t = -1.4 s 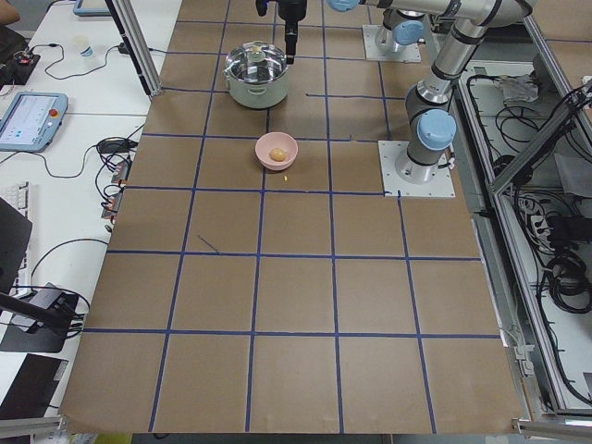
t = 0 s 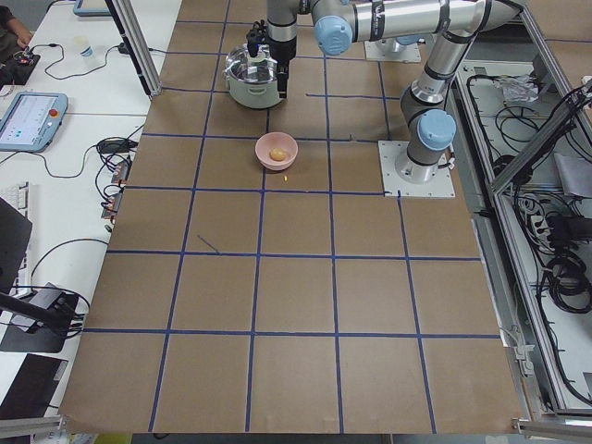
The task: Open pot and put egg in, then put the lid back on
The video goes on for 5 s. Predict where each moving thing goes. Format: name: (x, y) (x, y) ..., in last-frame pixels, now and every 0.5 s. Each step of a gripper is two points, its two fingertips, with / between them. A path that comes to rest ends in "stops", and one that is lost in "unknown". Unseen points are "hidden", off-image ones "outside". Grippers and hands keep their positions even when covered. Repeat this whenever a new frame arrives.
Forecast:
glass pot lid: (255, 61) (255, 61) (255, 61) (255, 61) (255, 61) (256, 58) (256, 48) (257, 38) (257, 33) hidden hidden
left gripper: outside outside (250, 43)/(251, 33) (250, 47)/(251, 39) (251, 55)/(252, 47) (252, 55)/(253, 48) (253, 45)/(254, 39) (255, 35)/(255, 29) (255, 30)/(255, 24) outside outside
right gripper: (282, 98)/(282, 89) (278, 120)/(279, 111) (273, 142)/(276, 133) (272, 152)/(275, 142) (271, 156)/(275, 146) (271, 159)/(276, 149) (272, 160)/(276, 151) stops

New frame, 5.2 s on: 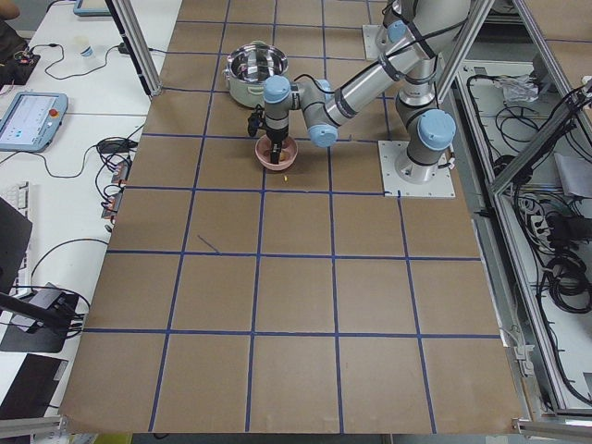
brown egg: (278, 154) (278, 154) (278, 154) (278, 154) (276, 154) (269, 144) (259, 119) (250, 95) (250, 81) (250, 67) (252, 72)
right gripper: (275, 164)/(278, 154) (276, 163)/(278, 154) (277, 163)/(278, 154) (277, 163)/(278, 154) (276, 161)/(277, 154) (269, 151)/(270, 144) (260, 126)/(260, 119) (251, 102)/(251, 95) (250, 87)/(251, 80) (250, 72)/(251, 66) (252, 76)/(253, 69)

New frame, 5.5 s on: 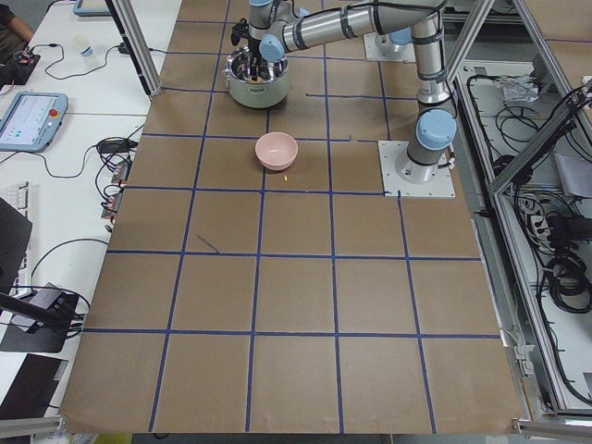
glass pot lid: hidden hidden hidden (256, 14) (254, 50) (253, 57) stops
left gripper: outside outside outside (252, 10)/(252, 5) (250, 45)/(250, 40) (249, 53)/(249, 48) (249, 55)/(249, 49) stops
right gripper: (254, 80)/(254, 73) (242, 72)/(244, 64) (259, 69)/(260, 61) (280, 67)/(280, 58) (283, 67)/(283, 59) (283, 66)/(283, 58) stops

